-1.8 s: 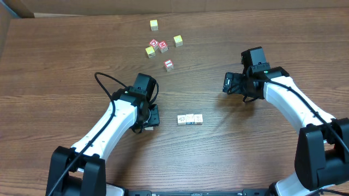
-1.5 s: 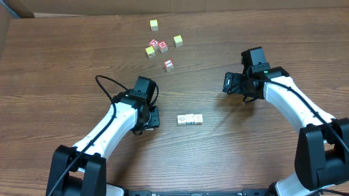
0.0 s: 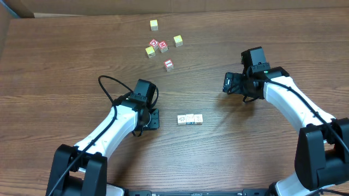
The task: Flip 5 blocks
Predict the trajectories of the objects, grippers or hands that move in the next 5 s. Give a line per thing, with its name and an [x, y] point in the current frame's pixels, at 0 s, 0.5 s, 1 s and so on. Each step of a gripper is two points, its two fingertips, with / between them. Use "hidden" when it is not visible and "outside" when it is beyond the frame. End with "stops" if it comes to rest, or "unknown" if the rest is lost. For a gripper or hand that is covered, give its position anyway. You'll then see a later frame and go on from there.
robot's left gripper: [145, 125]/[153, 124] [146, 125]/[152, 124] [150, 123]/[155, 123] [156, 122]/[161, 121] [164, 114]/[169, 113] [167, 122]/[172, 121] [165, 119]/[173, 119] [163, 113]/[165, 113] [159, 121]/[159, 121] [160, 123]/[160, 123] [163, 124]/[164, 124]

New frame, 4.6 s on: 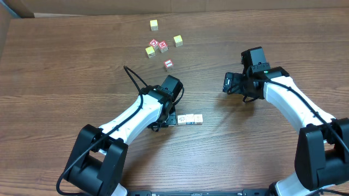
robot's left gripper: [161, 123]/[161, 123] [164, 125]/[164, 125] [164, 124]/[164, 124] [165, 122]/[166, 122] [166, 120]/[168, 120] [158, 111]/[163, 110] [146, 43]/[163, 39] [161, 53]/[177, 50] [164, 65]/[174, 64] stops

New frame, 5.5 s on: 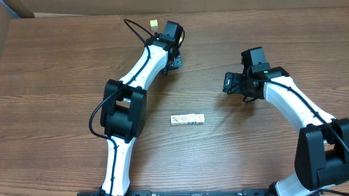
robot's left gripper: [165, 65]/[170, 64] [159, 66]/[166, 65] [160, 66]/[166, 65] [161, 68]/[164, 67] [155, 66]/[158, 66] [137, 85]/[141, 84] [136, 106]/[140, 106] [144, 119]/[148, 119] [148, 121]/[151, 120] [153, 123]/[156, 122] [159, 124]/[163, 123]

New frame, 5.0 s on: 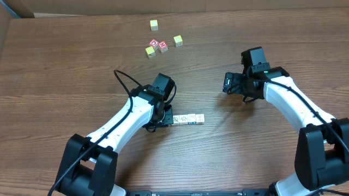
robot's left gripper: [159, 124]/[163, 123] [156, 124]/[165, 122] [155, 120]/[156, 120] [159, 133]/[159, 133] [159, 136]/[159, 136] [158, 139]/[158, 139] [161, 136]/[161, 136] [162, 134]/[162, 134] [162, 136]/[162, 136] [163, 131]/[163, 131] [164, 131]/[164, 131]

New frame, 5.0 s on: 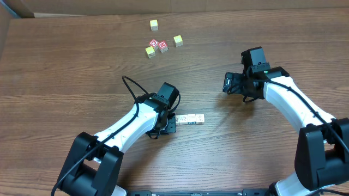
robot's left gripper: [164, 131]/[164, 131] [164, 130]/[164, 130] [162, 129]/[162, 129] [157, 122]/[157, 122] [156, 125]/[156, 125] [158, 126]/[158, 126] [159, 126]/[159, 126] [159, 127]/[159, 127] [165, 130]/[165, 130] [166, 132]/[166, 132] [167, 128]/[167, 128]

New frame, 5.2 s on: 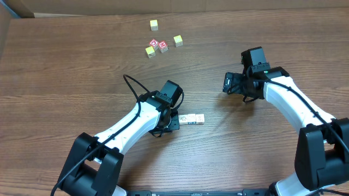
robot's left gripper: [167, 128]/[167, 128] [163, 125]/[163, 125] [160, 116]/[160, 116] [162, 130]/[162, 130] [164, 129]/[164, 129] [165, 128]/[165, 128] [165, 128]/[165, 128] [163, 131]/[163, 131] [167, 106]/[167, 106] [166, 104]/[166, 104] [165, 101]/[167, 101]

